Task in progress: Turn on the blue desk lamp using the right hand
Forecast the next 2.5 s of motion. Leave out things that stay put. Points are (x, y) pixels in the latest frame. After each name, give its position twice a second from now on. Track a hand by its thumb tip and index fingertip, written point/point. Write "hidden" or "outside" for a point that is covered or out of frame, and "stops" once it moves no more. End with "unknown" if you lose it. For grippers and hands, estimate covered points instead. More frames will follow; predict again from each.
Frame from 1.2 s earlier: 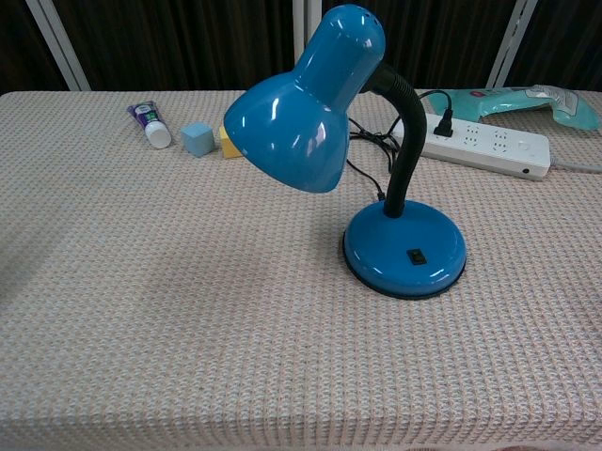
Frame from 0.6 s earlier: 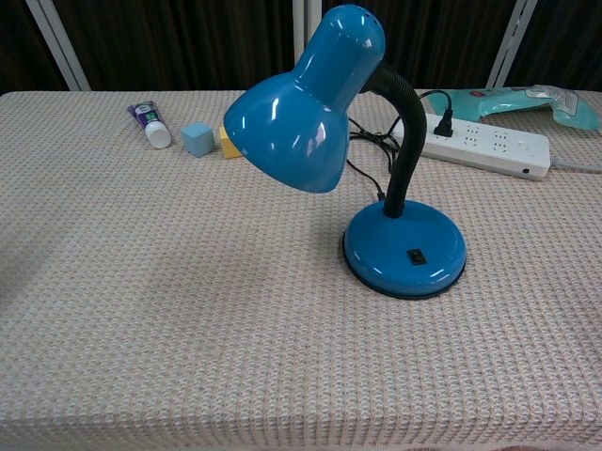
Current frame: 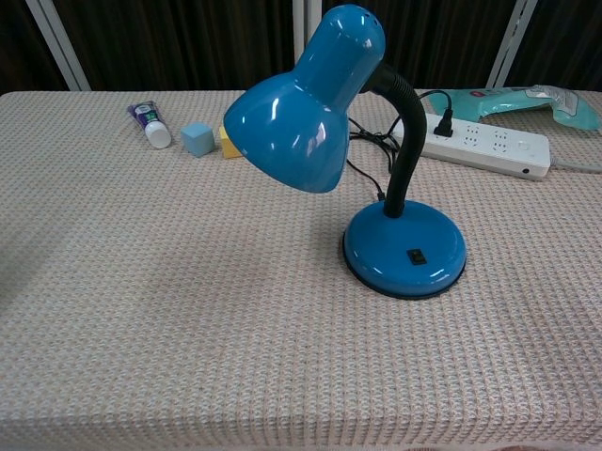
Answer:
right robot hand: outside (515, 339)/(439, 213) (464, 330)/(402, 239) (473, 320)/(414, 248) (474, 334)/(414, 256) (477, 319)/(420, 242)

